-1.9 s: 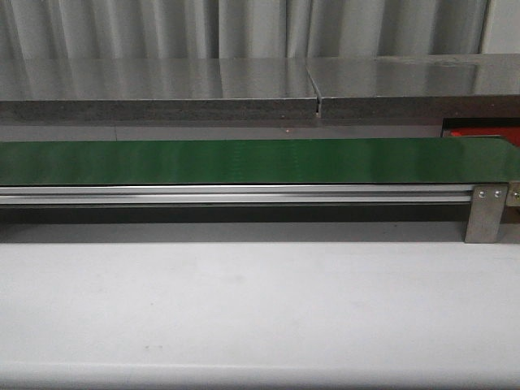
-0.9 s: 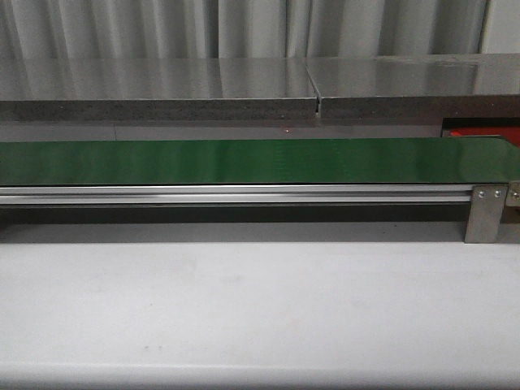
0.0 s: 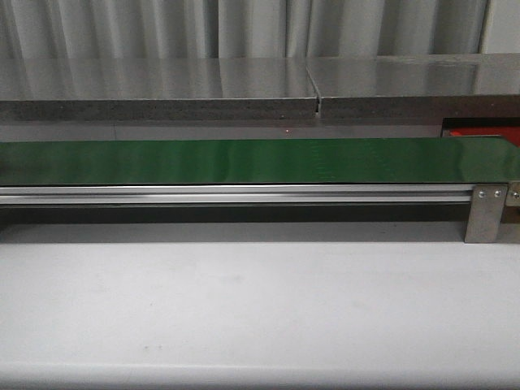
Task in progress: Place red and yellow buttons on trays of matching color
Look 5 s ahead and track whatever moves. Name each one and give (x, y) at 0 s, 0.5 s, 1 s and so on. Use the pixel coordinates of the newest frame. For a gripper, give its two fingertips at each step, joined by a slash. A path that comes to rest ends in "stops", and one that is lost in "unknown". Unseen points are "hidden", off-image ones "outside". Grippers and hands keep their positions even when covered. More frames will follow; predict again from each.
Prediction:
red push button: hidden hidden (4, 142) (15, 136) (35, 135) (58, 134) (81, 134) (103, 134) (127, 134) (147, 133) (168, 133)

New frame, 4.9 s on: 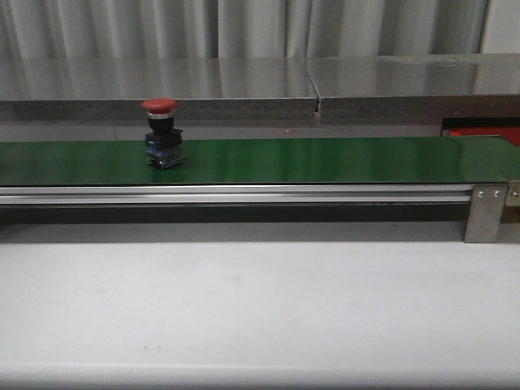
red push button: (162, 133) (189, 133) (213, 133) (236, 133) (260, 133) (279, 132) (304, 132) (325, 132) (349, 132) (372, 132) (404, 114)
yellow push button: hidden hidden hidden (2, 146) (11, 136) (28, 136) (52, 136) (72, 135) (95, 135) (118, 135) (139, 134)
robot's right gripper: outside outside outside outside outside outside outside outside (428, 61)/(483, 67) (366, 100)/(412, 103) (363, 123)/(391, 123)

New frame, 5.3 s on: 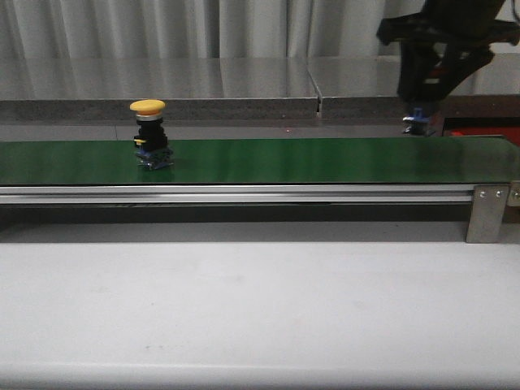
yellow push button: (151, 134) (174, 134) (196, 134) (219, 134) (240, 134) (263, 134) (287, 133) (309, 133) (330, 133) (342, 132) hidden
robot's right gripper: (407, 91)/(435, 92) outside outside outside outside (480, 87)/outside (372, 97)/(419, 94) (314, 105)/(357, 105) (302, 126)/(336, 124) (363, 78)/(388, 79) outside

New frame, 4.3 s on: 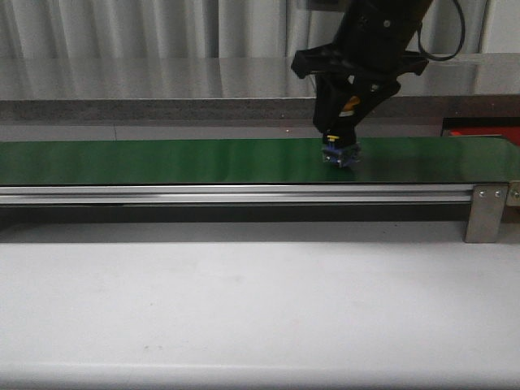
robot's right gripper: (318, 122)/(342, 122) (487, 37)/(515, 42) outside outside outside outside outside outside outside stops

